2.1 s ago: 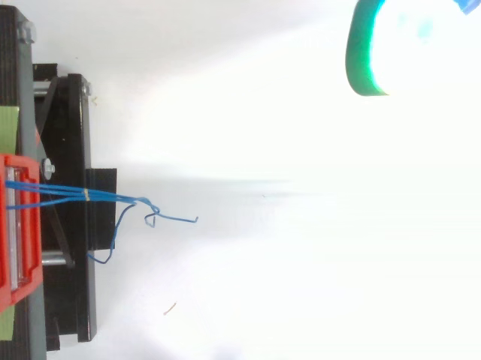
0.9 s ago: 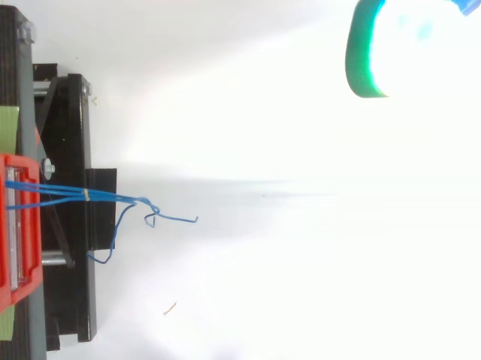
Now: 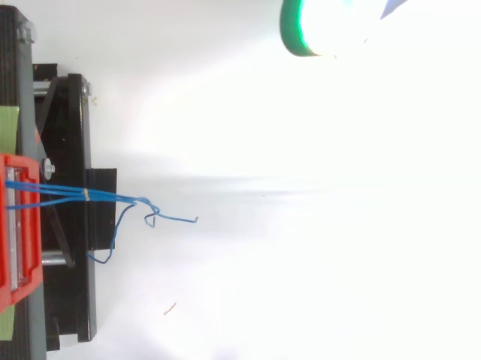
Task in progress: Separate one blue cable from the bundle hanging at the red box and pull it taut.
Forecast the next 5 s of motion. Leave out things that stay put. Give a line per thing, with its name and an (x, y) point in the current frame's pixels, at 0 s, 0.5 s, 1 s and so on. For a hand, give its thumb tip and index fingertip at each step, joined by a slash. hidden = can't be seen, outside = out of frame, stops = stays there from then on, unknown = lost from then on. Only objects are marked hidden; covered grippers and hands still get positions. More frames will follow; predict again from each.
blue cable: (92, 202) (92, 202) (92, 202) (92, 202) (92, 202) (91, 204) (91, 207) (89, 215) (85, 230) (84, 215) (86, 193)
blue cable: (104, 196) (104, 196) (104, 196) (104, 196) (104, 196) (104, 196) (104, 196) (106, 195) (110, 185) (113, 176) (113, 170)
blue cable: (94, 201) (94, 201) (94, 201) (94, 201) (94, 201) (94, 201) (94, 200) (96, 198) (100, 189) (103, 180) (103, 173)
five-fingered robot hand: (466, 75)/(323, 49) (359, 117)/(234, 99) (298, 143)/(200, 118) (248, 167)/(173, 137) (196, 183)/(142, 155) (165, 197)/(119, 174) (156, 223)/(108, 201) (147, 248)/(98, 228) (142, 265)/(88, 242) (140, 247)/(86, 225) (144, 219)/(93, 199)

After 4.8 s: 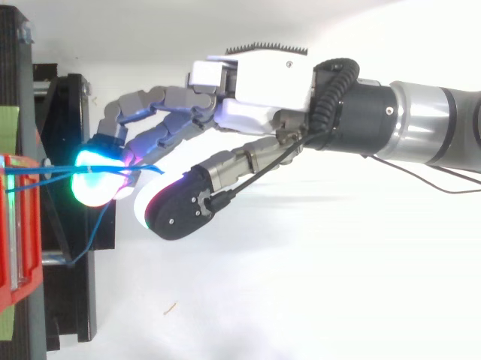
blue cable: (86, 193) (86, 192) (86, 191) (86, 186) (89, 195) (92, 201) (97, 201) (102, 199) (113, 199) (119, 198) (99, 193)
blue cable: (113, 170) (113, 169) (113, 167) (116, 156) (126, 152) (137, 157) (133, 149) (132, 143) (132, 143) (134, 150) (135, 156)
blue cable: (103, 173) (103, 172) (103, 170) (106, 159) (114, 156) (124, 161) (121, 154) (119, 147) (120, 148) (122, 155) (123, 160)
five-fingered robot hand: (144, 221)/(92, 201) (145, 215)/(95, 197) (146, 209)/(97, 193) (146, 192)/(99, 180) (141, 201)/(104, 189) (137, 186)/(107, 197) (128, 175)/(113, 189) (123, 151)/(116, 181) (123, 150)/(117, 181) (126, 181)/(116, 189) (137, 215)/(113, 193)

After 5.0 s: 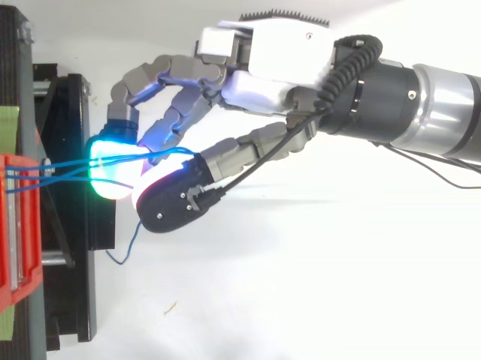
blue cable: (99, 193) (104, 198) (101, 200) (95, 215) (94, 220) (92, 222) (92, 224) (92, 226) (91, 228) stops
blue cable: (135, 156) (137, 159) (135, 160) (139, 161) (140, 164) (137, 165) (138, 168) (140, 170) (143, 172) (144, 176) (138, 179)
blue cable: (123, 160) (124, 164) (123, 166) (126, 167) (126, 170) (124, 172) (125, 174) (127, 176) (129, 178) (130, 182) (126, 186)
five-fingered robot hand: (137, 215)/(113, 193) (133, 200)/(113, 196) (129, 210)/(113, 199) (142, 219)/(118, 202) (126, 193)/(120, 203) (127, 205)/(118, 204) (125, 201)/(118, 205) (123, 198)/(117, 207) (136, 223)/(113, 210) (123, 177)/(113, 213) (118, 204)/(111, 214)

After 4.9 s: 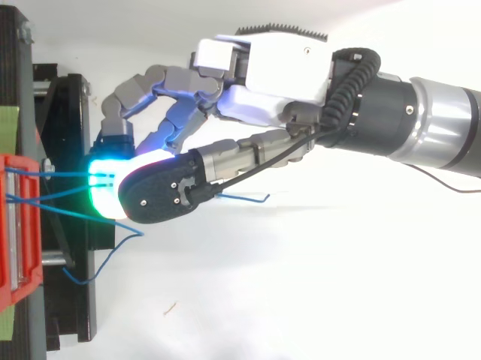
blue cable: (138, 178) (139, 184) (139, 190) (140, 194) (139, 194) (137, 195) (131, 196) (129, 200) (127, 201) (130, 202) (134, 204)
blue cable: (125, 185) (126, 191) (127, 197) (127, 201) (126, 202) (124, 202) (119, 203) (117, 206) (116, 207) (119, 209) (121, 210)
five-fingered robot hand: (117, 202)/(111, 214) (122, 212)/(111, 216) (126, 223)/(111, 218) (130, 229)/(110, 220) (130, 229)/(110, 220) (130, 228)/(111, 221) (127, 229)/(113, 221) (133, 239)/(115, 222) (135, 242)/(115, 222) (135, 244)/(112, 222) (136, 247)/(108, 221)

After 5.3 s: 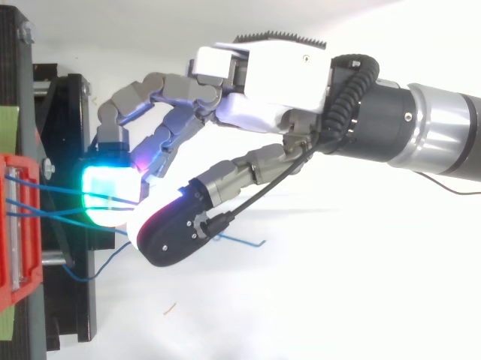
blue cable: (136, 205) (126, 201) (130, 203) (127, 203) (124, 202) (122, 202) (120, 206) (118, 210) (127, 209) (121, 210) (121, 211)
blue cable: (123, 211) (114, 211) (117, 213) (115, 213) (113, 212) (110, 211) (109, 215) (107, 217) (115, 217) (110, 219) (109, 221)
five-fingered robot hand: (136, 248)/(106, 221) (125, 236)/(106, 223) (123, 236)/(105, 225) (121, 233)/(103, 224) (119, 231)/(101, 224) (116, 229)/(98, 223) (123, 242)/(100, 224) (137, 259)/(102, 224) (127, 245)/(101, 224) (125, 249)/(101, 226) (126, 252)/(102, 227)

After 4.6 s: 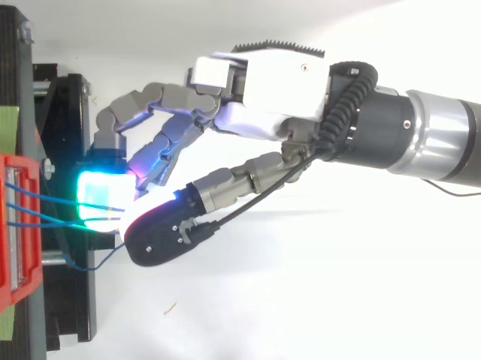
blue cable: (83, 233) (83, 234) (84, 235) (84, 236) (85, 236) (86, 236) (84, 236) (80, 239) (78, 239) (78, 243) (77, 245)
blue cable: (120, 210) (121, 212) (121, 214) (123, 215) (129, 216) (123, 214) (114, 213) (105, 214) (105, 218) (104, 223) (104, 224)
blue cable: (109, 220) (110, 221) (110, 222) (111, 223) (116, 223) (112, 223) (104, 227) (93, 239) (93, 236) (92, 238) (92, 246)
five-fingered robot hand: (125, 250)/(101, 227) (126, 252)/(102, 227) (127, 255)/(103, 228) (129, 257)/(103, 229) (133, 257)/(104, 229) (123, 245)/(105, 229) (132, 254)/(117, 232) (158, 274)/(135, 241) (156, 272)/(138, 240) (149, 273)/(133, 246) (157, 287)/(130, 250)

